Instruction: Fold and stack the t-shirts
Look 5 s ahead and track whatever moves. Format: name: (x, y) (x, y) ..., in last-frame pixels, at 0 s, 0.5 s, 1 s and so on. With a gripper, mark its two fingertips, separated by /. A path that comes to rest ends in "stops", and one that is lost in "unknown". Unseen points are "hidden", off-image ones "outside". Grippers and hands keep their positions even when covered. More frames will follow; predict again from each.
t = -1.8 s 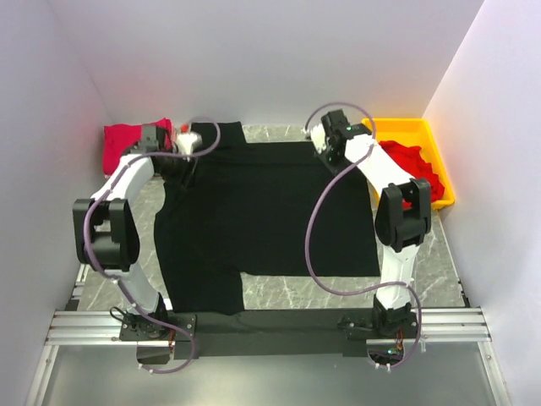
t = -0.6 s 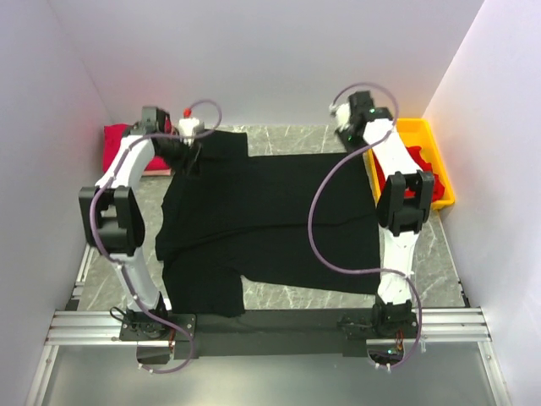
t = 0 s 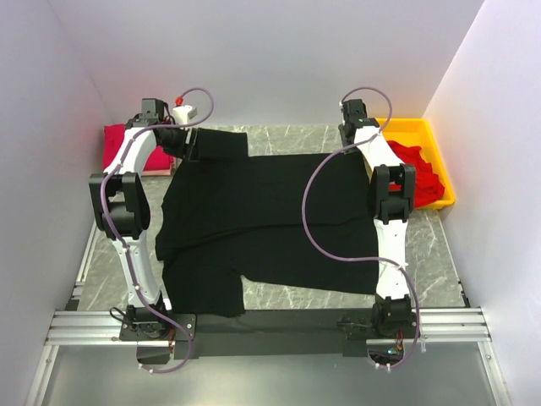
robot's left gripper: (185, 154)/(200, 159) (184, 156)/(199, 161) (185, 156)/(199, 160) (185, 155)/(198, 157) (186, 153)/(194, 154) (179, 161)/(187, 162) (179, 152)/(191, 152) stops
robot's right gripper: (352, 152)/(359, 150) (348, 157)/(361, 155) (351, 155)/(355, 155) (344, 160)/(346, 159) (342, 161)/(356, 158) (344, 159)/(358, 157) (349, 158)/(350, 158) (343, 150)/(356, 150) (348, 146)/(363, 148) (353, 152)/(359, 153) (354, 156)/(358, 156)

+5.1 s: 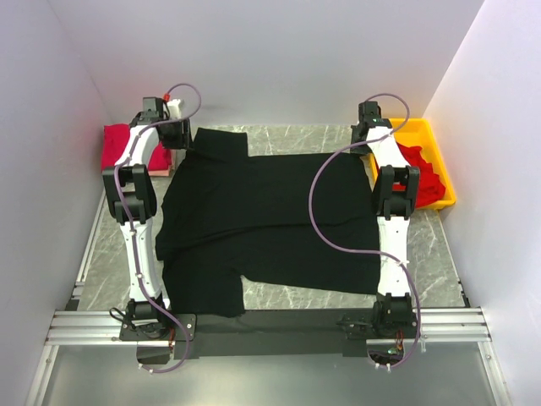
robot's left gripper: (182, 148)/(195, 148) (187, 145)/(200, 145) (196, 149)/(199, 149) (198, 138)/(198, 138) (187, 123)/(187, 123) (186, 135)/(186, 135) (184, 152)/(184, 152) (184, 185)/(184, 185) (185, 200)/(185, 200) (181, 186)/(181, 186) (180, 202)/(183, 204)
robot's right gripper: (356, 156)/(356, 156) (356, 156)/(356, 156) (355, 156)/(355, 156) (358, 142)/(358, 142) (359, 141)/(359, 141) (363, 144)/(363, 144) (366, 158)/(366, 158) (364, 180)/(364, 180) (363, 188)/(363, 188) (365, 177)/(365, 177) (360, 190)/(366, 188)

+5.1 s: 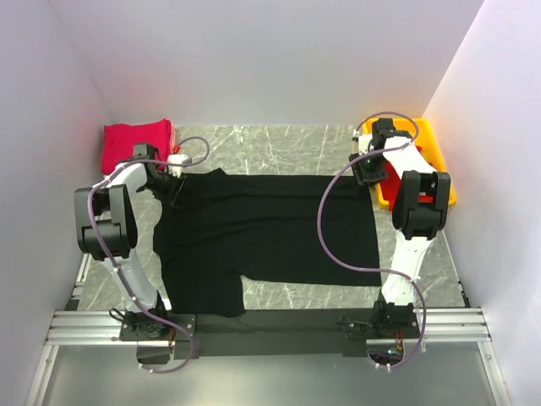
robot's left gripper: (178, 202)/(184, 205) (192, 180)/(198, 183) (196, 179)/(201, 181) (203, 141)/(213, 146) (216, 160)/(228, 166) (225, 167)/(226, 167) (224, 165)/(224, 165) (229, 216)/(231, 217) (209, 167)/(222, 174) (210, 179)/(217, 181) (211, 188)/(211, 188)
robot's right gripper: (357, 189)/(368, 186) (345, 172)/(345, 172) (342, 170)/(342, 170) (336, 168)/(344, 165) (342, 160)/(351, 157) (344, 160)/(353, 158) (344, 164)/(352, 162) (344, 166)/(352, 164) (342, 169)/(349, 167) (337, 175)/(344, 173) (337, 176)/(344, 174)

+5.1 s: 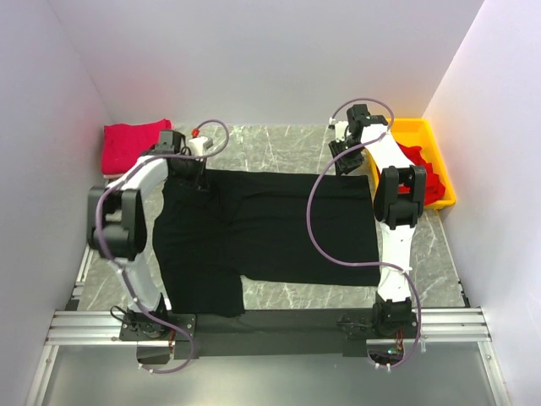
robot's left gripper: (209, 189)/(209, 189) (205, 166)/(216, 175) (210, 175)/(214, 186) (213, 180)/(216, 191) (215, 188)/(215, 188) (202, 213)/(202, 213) (187, 225)/(187, 228) (207, 192)/(209, 201) (229, 215)/(233, 221) (227, 222)/(230, 225) (234, 224)/(235, 225)
robot's right gripper: (337, 176)/(344, 174) (338, 179)/(345, 177) (338, 180)/(345, 178) (338, 181)/(345, 179) (339, 181)/(346, 179) (340, 184)/(347, 181) (343, 187)/(349, 184) stops

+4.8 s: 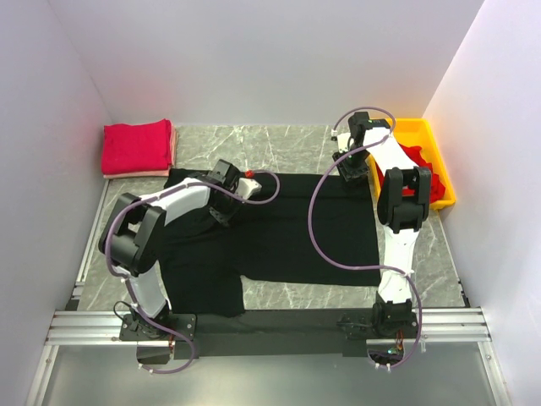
black t-shirt: (258, 234) (258, 234) (258, 234) (258, 234) (258, 234) (258, 234) (258, 234) (258, 234) (258, 231) (260, 214) (260, 210)
robot's left gripper: (231, 225)/(231, 225) (237, 226)/(237, 226) (210, 187)/(220, 192) (203, 192)/(211, 194) (250, 174)/(255, 178) (264, 190)/(267, 192) (262, 205)/(265, 207) (213, 180)/(221, 182) (200, 199)/(208, 200) (203, 174)/(212, 174) (193, 164)/(204, 166)
robot's right gripper: (344, 188)/(351, 186) (344, 188)/(351, 186) (346, 185)/(350, 183) (346, 190)/(347, 189) (348, 203)/(349, 202) (349, 209)/(351, 208) (349, 184)/(350, 183) (350, 199)/(352, 198) (349, 192)/(350, 192) (348, 174)/(350, 173) (344, 167)/(350, 164)

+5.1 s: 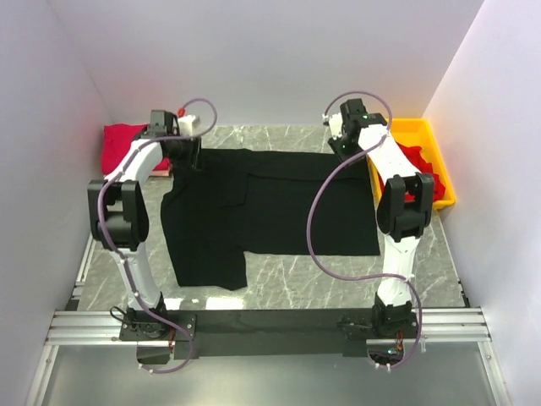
black t-shirt: (260, 210) (260, 210) (260, 210) (260, 210) (260, 210) (260, 210) (260, 210) (254, 218) (253, 218) (254, 211) (256, 205)
robot's left gripper: (193, 167)/(204, 169) (192, 208)/(201, 210) (174, 203)/(186, 214) (169, 241)/(177, 252) (169, 240)/(175, 252) (174, 245)/(178, 258) (175, 254)/(175, 254) (168, 264)/(168, 264) (162, 262)/(162, 262) (158, 219)/(158, 219) (171, 198)/(171, 198)
robot's right gripper: (344, 170)/(348, 167) (347, 214)/(350, 213) (351, 215)/(363, 204) (363, 262)/(368, 252) (368, 253)/(368, 253) (368, 251)/(368, 251) (368, 252)/(368, 252) (370, 251)/(370, 251) (374, 256)/(374, 256) (371, 224)/(371, 224) (366, 207)/(366, 207)

